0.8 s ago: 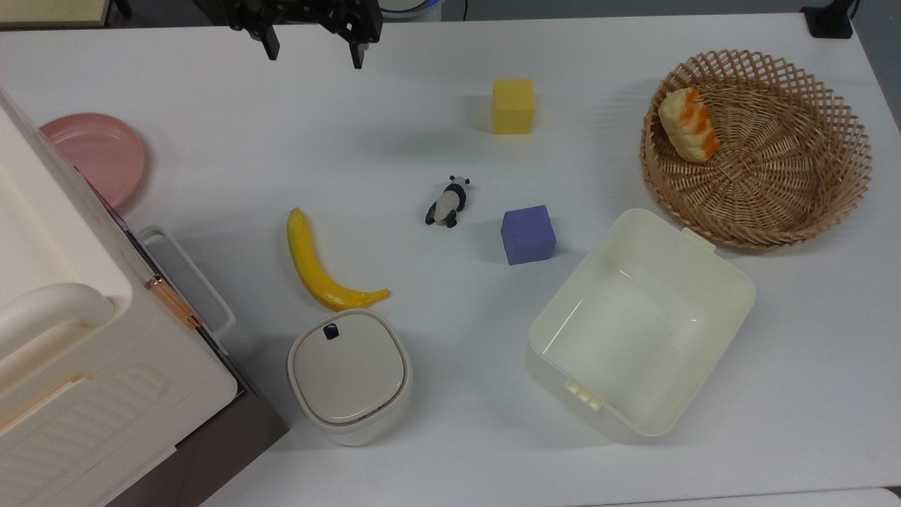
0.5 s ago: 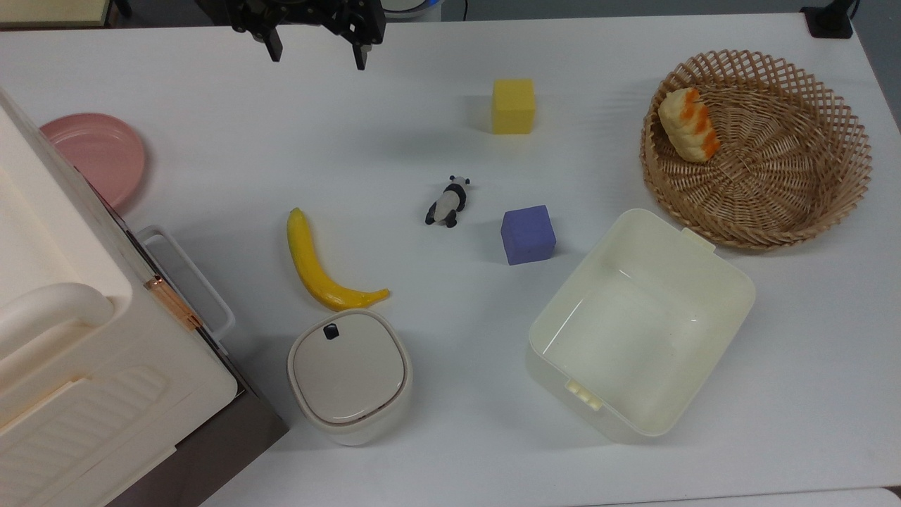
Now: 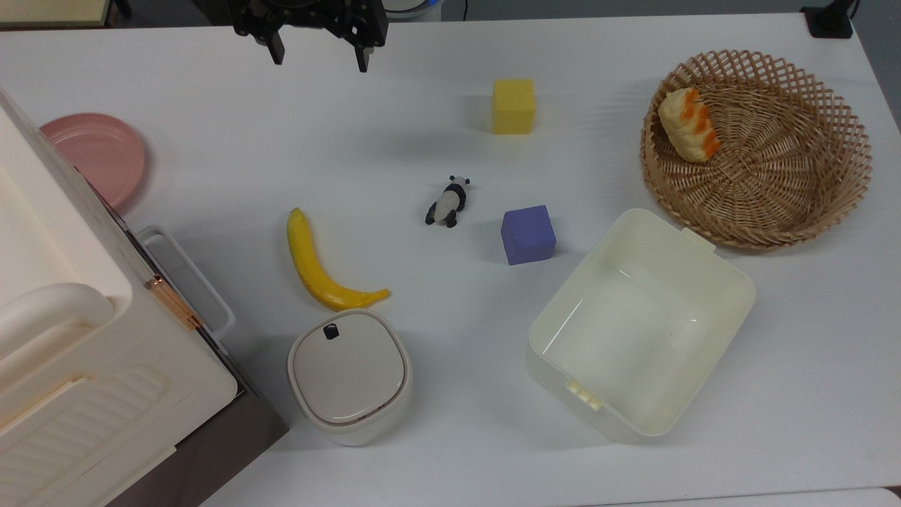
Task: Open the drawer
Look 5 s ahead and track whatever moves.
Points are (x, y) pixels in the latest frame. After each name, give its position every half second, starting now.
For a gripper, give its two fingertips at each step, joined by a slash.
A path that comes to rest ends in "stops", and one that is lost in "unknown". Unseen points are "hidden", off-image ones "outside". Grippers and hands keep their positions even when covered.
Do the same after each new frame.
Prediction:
wooden drawer with white handle: (120, 323) (120, 323) (120, 323) (120, 323) (120, 323) (120, 323) (121, 322) (124, 319) (135, 312) (177, 285) (212, 263)
small white lidded bin: (351, 376) (351, 376) (351, 376) (351, 376) (351, 376) (351, 376) (351, 376) (351, 376) (353, 375) (377, 364) (408, 352)
gripper: (286, 61)/(362, 68) (286, 61)/(362, 68) (270, 70)/(349, 67) (226, 112)/(304, 91) (220, 200)/(297, 181) (169, 262)/(243, 248) (185, 273)/(229, 263) (194, 275)/(207, 272) (198, 273)/(209, 270) (257, 234)/(266, 231) (327, 196)/(332, 194)

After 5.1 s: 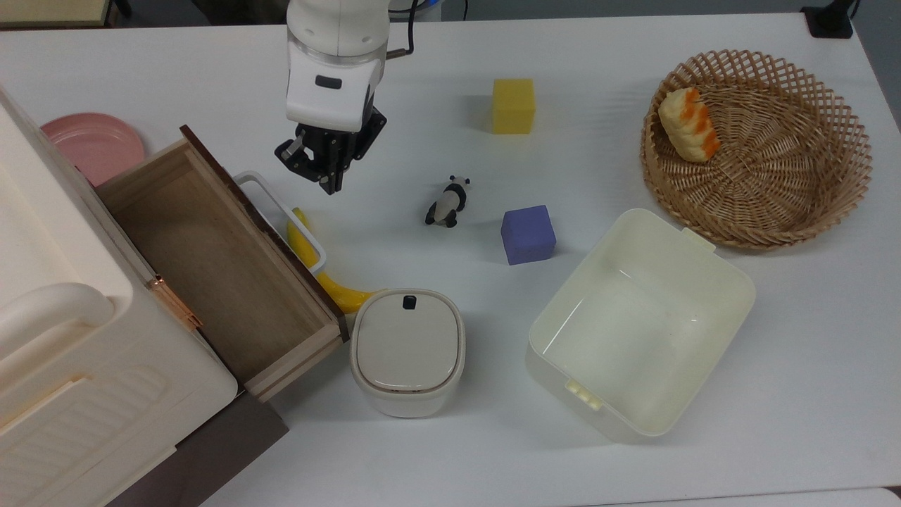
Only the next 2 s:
gripper: (328, 192)/(333, 190) (310, 194)/(333, 185) (339, 162)/(413, 161) (331, 105)/(405, 120) (300, 89)/(375, 101)

